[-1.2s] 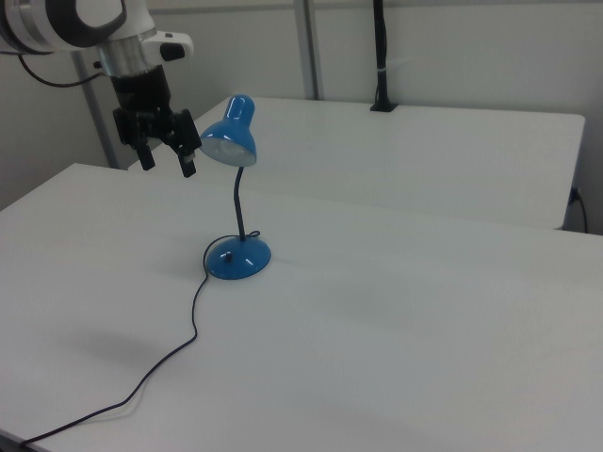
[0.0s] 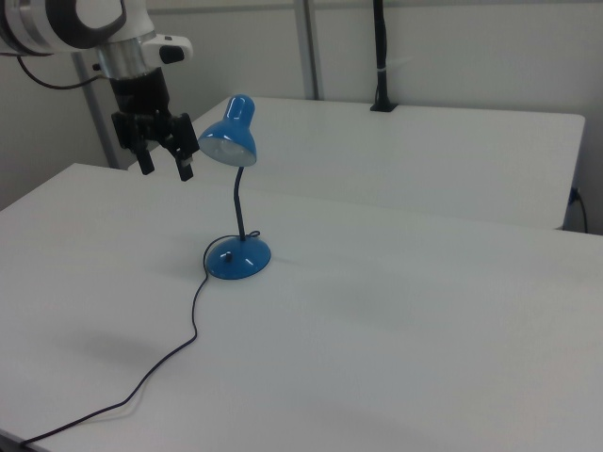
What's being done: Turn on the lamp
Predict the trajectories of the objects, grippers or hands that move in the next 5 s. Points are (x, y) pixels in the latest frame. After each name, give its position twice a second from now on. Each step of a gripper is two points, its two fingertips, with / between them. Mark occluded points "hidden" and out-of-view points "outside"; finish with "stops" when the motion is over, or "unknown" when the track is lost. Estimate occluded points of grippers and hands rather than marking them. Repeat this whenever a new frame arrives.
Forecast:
gripper: (187, 178)/(152, 173) (172, 183)/(168, 182) (171, 183)/(170, 183) (178, 196)/(177, 196) (200, 229)/(199, 229) (206, 241)/(205, 241) (219, 248)/(218, 248) (223, 252)/(222, 252) (226, 253)/(225, 253) (230, 250)/(229, 250) (230, 250)/(229, 250)

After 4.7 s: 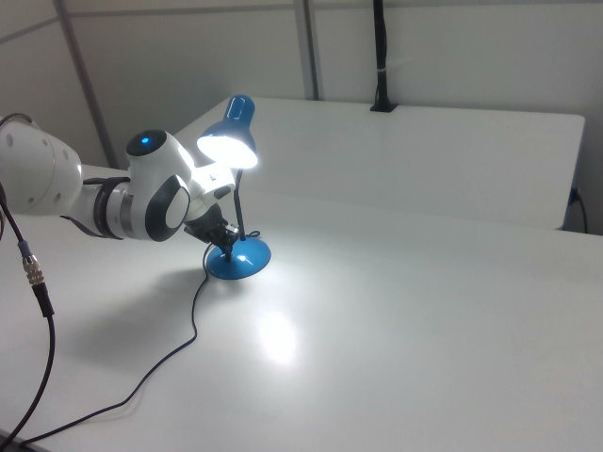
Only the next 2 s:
gripper: (230, 250)/(229, 250) (231, 248)/(229, 247) (217, 250)/(214, 249) (196, 242)/(189, 241) (191, 202)/(165, 199)

